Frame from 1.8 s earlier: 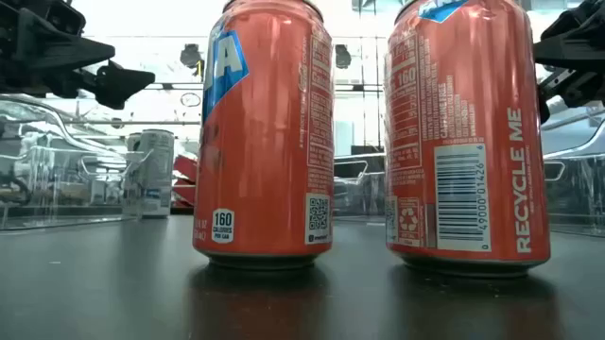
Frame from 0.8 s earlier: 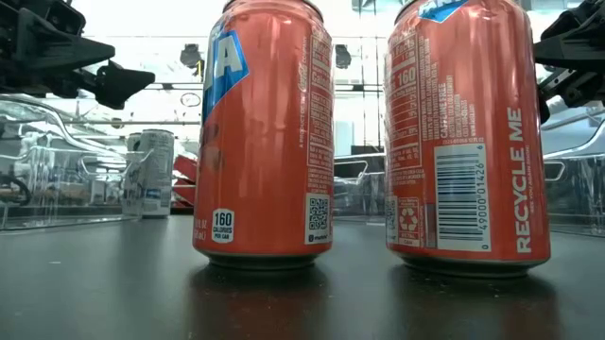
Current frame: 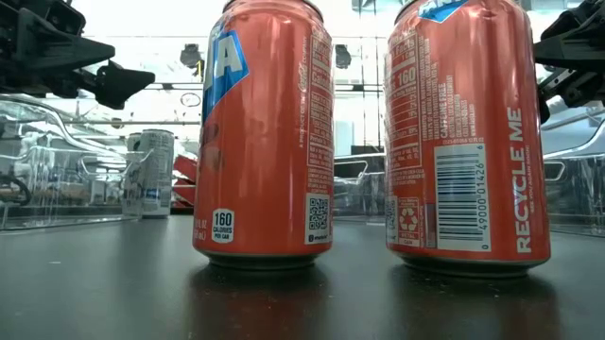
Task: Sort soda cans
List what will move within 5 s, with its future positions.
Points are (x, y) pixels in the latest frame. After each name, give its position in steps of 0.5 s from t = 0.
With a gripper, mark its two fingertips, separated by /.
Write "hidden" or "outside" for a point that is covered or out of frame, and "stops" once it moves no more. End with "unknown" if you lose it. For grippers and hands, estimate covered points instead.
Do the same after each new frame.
robot's left gripper: (152, 77)/(110, 53) (152, 77)/(110, 53) (152, 77)/(110, 53) (152, 77)/(110, 53) (152, 77)/(110, 53) (152, 77)/(111, 52) (149, 79)/(113, 24) (147, 67)/(110, 11) (154, 89)/(144, 54) (211, 90)/(213, 65) (241, 77)/(251, 47)

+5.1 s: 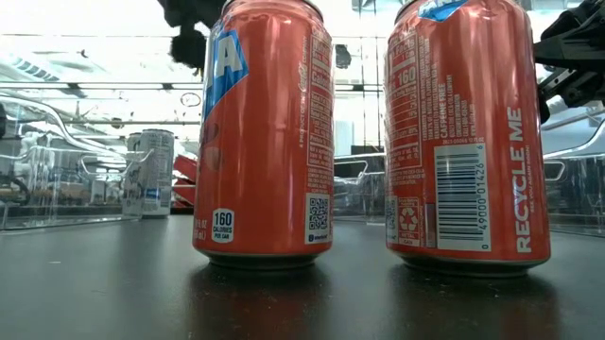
clear plastic bin: (59, 176) (59, 176) (59, 176) (59, 176) (76, 174) (114, 172) (197, 173) (221, 172) (220, 174) stops
robot's left gripper: (221, 84)/(232, 57) (113, 121)/(134, 114) (100, 161)/(134, 152) (106, 196)/(135, 196) (146, 202)/(147, 202) (211, 193)/(211, 193) (295, 193)/(295, 193) (304, 193)/(313, 190) (294, 196)/(309, 191) (293, 157)/(307, 151) (288, 87)/(298, 79)

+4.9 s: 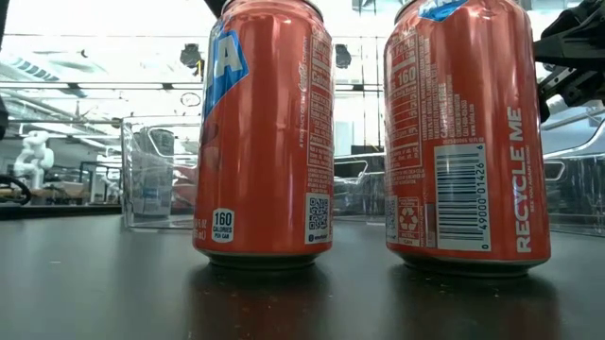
robot's left gripper: (292, 101)/(302, 93) (246, 53)/(251, 44) (205, 26)/(203, 18) (178, 38)/(173, 32) (176, 40)/(171, 35) stops
robot's right gripper: (517, 54)/(476, 95) (517, 54)/(476, 95) (517, 54)/(476, 95) (517, 54)/(476, 95) (517, 54)/(476, 95) (512, 54)/(475, 95) outside/(480, 12) outside outside outside/(461, 18) outside/(477, 24)

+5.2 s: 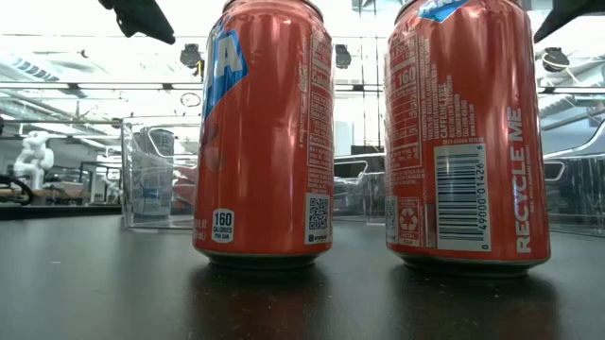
clear plastic bin: (565, 185) (565, 185) (565, 185) (551, 180) (537, 176) (535, 175) stops
robot's left gripper: (175, 43)/(174, 35) (175, 44)/(173, 37) (174, 45)/(173, 37) (174, 44)/(173, 37) (175, 44)/(173, 37) (175, 44)/(174, 37) (175, 44)/(174, 37) (175, 44)/(173, 37) (174, 44)/(173, 37) (165, 52)/(161, 47) (157, 58)/(153, 52)
robot's right gripper: (497, 16)/(529, 43) (506, 66)/(558, 80) (507, 150)/(573, 165) (510, 176)/(549, 185) (471, 159)/(476, 162) (462, 147)/(466, 149) (459, 145)/(473, 153) (425, 73)/(443, 95) (409, 28)/(419, 47) (373, 42)/(385, 51) (352, 119)/(363, 124)

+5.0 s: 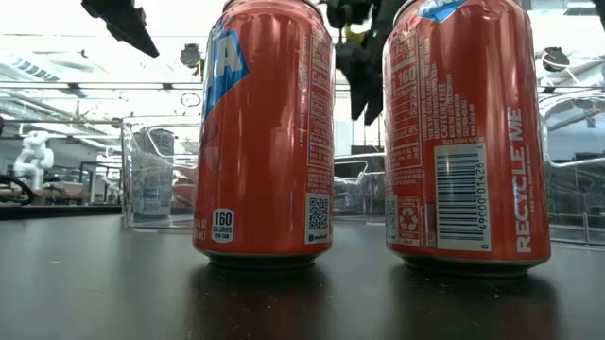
clear plastic bin: (354, 187) (354, 187) (354, 187) (354, 183) (355, 178) (353, 174) (352, 170) (351, 174) (350, 179) stops
robot's right gripper: (352, 119)/(363, 124) (341, 146)/(351, 150) (344, 168)/(349, 169) (353, 161)/(353, 161) (349, 137)/(349, 137) (370, 87)/(370, 87) (382, 87)/(382, 87) (377, 107)/(377, 107) (382, 108)/(381, 108) (382, 107)/(380, 108) (374, 46)/(374, 48)

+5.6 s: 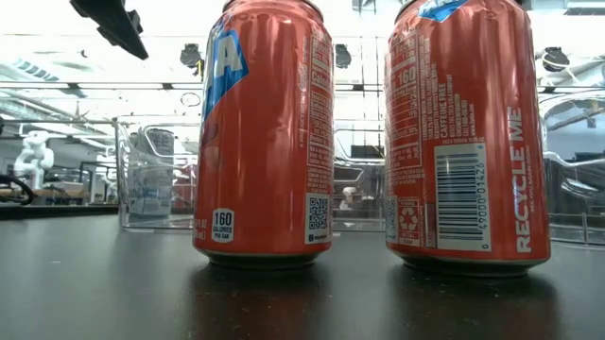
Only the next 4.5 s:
robot's left gripper: (146, 59)/(141, 51) (151, 55)/(147, 47) (162, 47)/(158, 38) (173, 46)/(172, 40) stops
robot's right gripper: (437, 62)/(454, 65) (427, 83)/(473, 91) (457, 74)/(495, 76) (482, 91)/(513, 95) (462, 105)/(490, 109) (461, 105)/(491, 110) (446, 101)/(489, 109) (433, 99)/(476, 109) (435, 142)/(478, 143) (446, 172)/(491, 172)

